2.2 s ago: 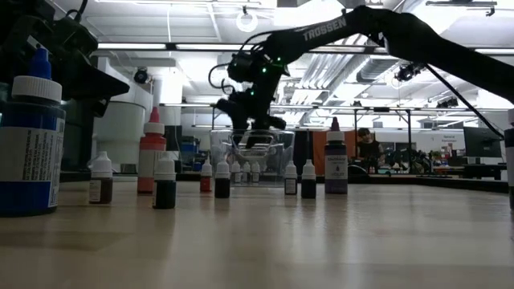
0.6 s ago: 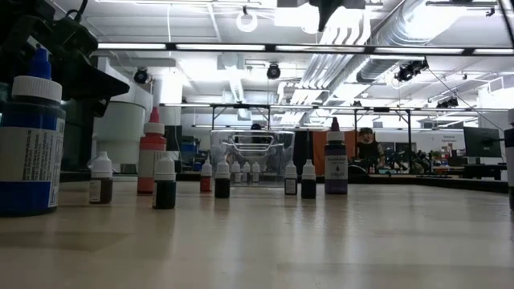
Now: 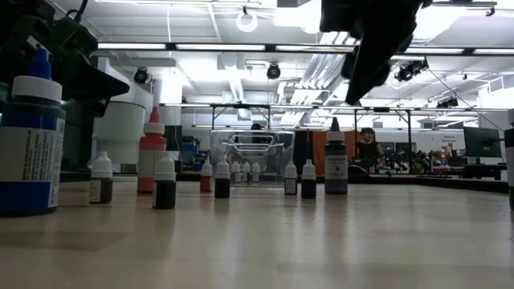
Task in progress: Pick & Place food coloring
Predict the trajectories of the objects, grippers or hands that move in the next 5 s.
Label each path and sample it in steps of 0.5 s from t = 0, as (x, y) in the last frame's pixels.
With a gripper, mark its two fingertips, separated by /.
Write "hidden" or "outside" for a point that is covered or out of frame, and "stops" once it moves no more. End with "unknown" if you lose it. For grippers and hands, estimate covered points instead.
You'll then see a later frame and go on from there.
robot's right gripper: (353, 88)/(347, 103) (319, 109)/(310, 118) (320, 128)/(310, 135) (318, 156)/(307, 158) (316, 162)/(307, 163) (311, 171)/(303, 172) (312, 174)/(305, 175) (312, 182)/(306, 183) (309, 172)/(303, 173) stops

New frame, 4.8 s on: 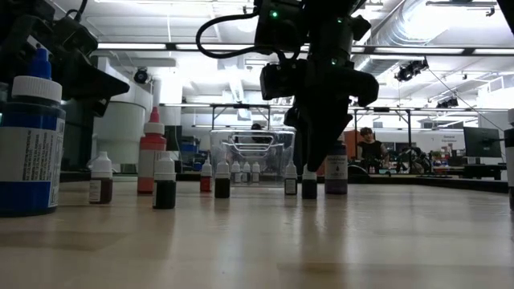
small dark dropper bottle with white cap: (309, 180) (309, 177) (309, 175) (305, 157) (284, 86) (255, 56) (242, 58) (249, 112) (262, 141) (271, 161) (271, 169)
robot's right gripper: (311, 171)/(307, 171) (311, 171)/(307, 171) (310, 171)/(308, 171) (304, 148)/(303, 148) (285, 72)/(285, 73) (256, 45)/(257, 46) (240, 44)/(242, 45) (249, 108)/(251, 109) (260, 139)/(262, 139) (269, 154)/(271, 154) (268, 160)/(270, 160)

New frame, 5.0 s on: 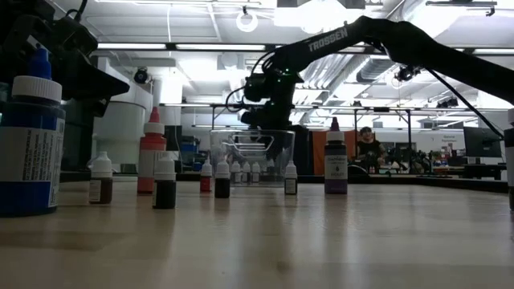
small dark dropper bottle with white cap: (271, 169) (264, 179) stops
robot's right gripper: (268, 160)/(270, 160) (269, 162)/(270, 162) (258, 121)/(260, 123) (265, 64)/(264, 70) (291, 44)/(279, 57) (294, 92)/(286, 98) (290, 138)/(303, 143) (272, 144)/(292, 153) (289, 148)/(309, 153) (299, 99)/(313, 103) (324, 105)/(336, 107)

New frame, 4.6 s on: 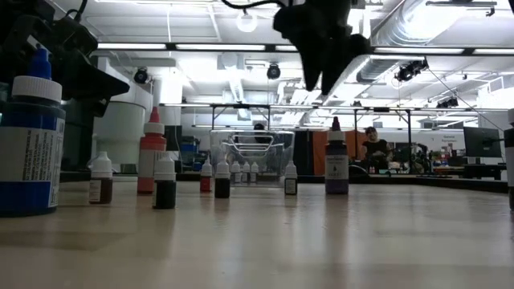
tall purple food coloring bottle: (337, 159) (337, 159) (337, 159) (337, 159) (337, 159) (337, 159) (337, 159) (337, 159) (336, 153) (327, 127) (290, 72)
robot's right gripper: (310, 93)/(323, 95) (329, 106)/(340, 108) (329, 121)/(345, 124) (326, 134)/(345, 134) (331, 150)/(351, 150) (327, 140)/(347, 140) (328, 145)/(346, 146) (331, 144)/(343, 145) (333, 143)/(341, 144) (330, 116)/(338, 119) (291, 54)/(299, 60)

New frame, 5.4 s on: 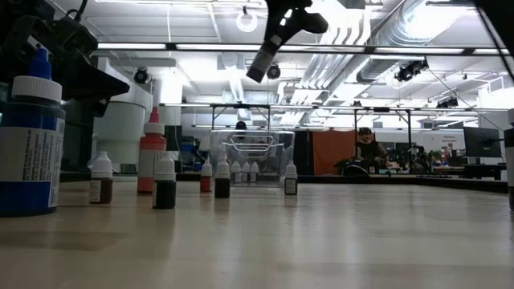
tall purple food coloring bottle: (266, 57) (262, 108) (265, 131) (270, 148) (272, 159) (271, 161) stops
robot's right gripper: (267, 43)/(275, 48) (259, 96)/(266, 99) (268, 127)/(275, 128) (270, 143)/(277, 144) (270, 149)/(277, 150) (269, 150)/(279, 151) (266, 141)/(278, 142) (276, 91)/(286, 94) (302, 30)/(306, 39) (328, 26)/(326, 39) (299, 111)/(304, 122)

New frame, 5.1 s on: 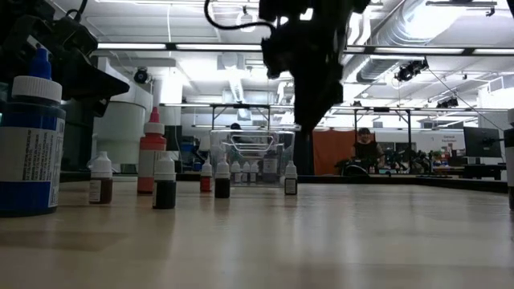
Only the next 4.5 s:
robot's right gripper: (299, 124)/(305, 133) (295, 159)/(297, 159) (289, 161)/(295, 162) (288, 162)/(296, 164) (285, 165)/(294, 167) (286, 166)/(295, 169) (286, 172)/(294, 174) stops

